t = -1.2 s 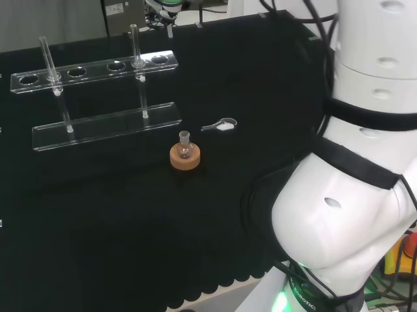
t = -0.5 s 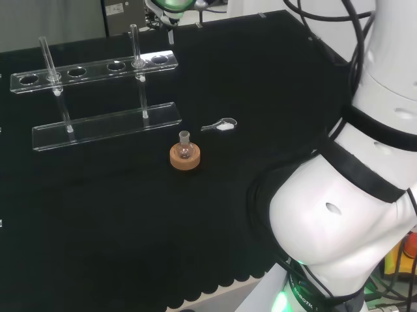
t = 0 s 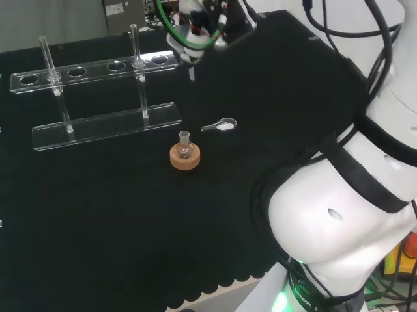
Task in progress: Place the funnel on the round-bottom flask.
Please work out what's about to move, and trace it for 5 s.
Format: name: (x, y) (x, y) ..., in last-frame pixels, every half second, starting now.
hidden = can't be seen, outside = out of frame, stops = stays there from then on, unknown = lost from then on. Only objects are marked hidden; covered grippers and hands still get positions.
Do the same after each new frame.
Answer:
translucent plastic funnel: (188, 51) (188, 67) (188, 83) (188, 96) (186, 100) (184, 104) (184, 107) (183, 108) (183, 110) (183, 111) (184, 113)
robot's hand: (196, 44) (203, 63) (197, 81) (194, 92) (192, 99) (191, 101) (188, 101) (189, 104) (188, 105) (188, 106) (192, 109)

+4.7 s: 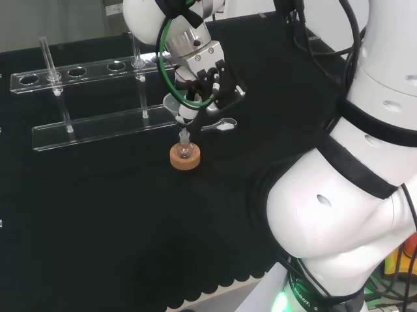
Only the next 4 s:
translucent plastic funnel: (183, 112) (185, 114) (185, 116) (183, 117) (181, 119) stops
robot's hand: (188, 107) (191, 109) (190, 112) (188, 114) (186, 115) (187, 118) (188, 114) (180, 113) (176, 106)

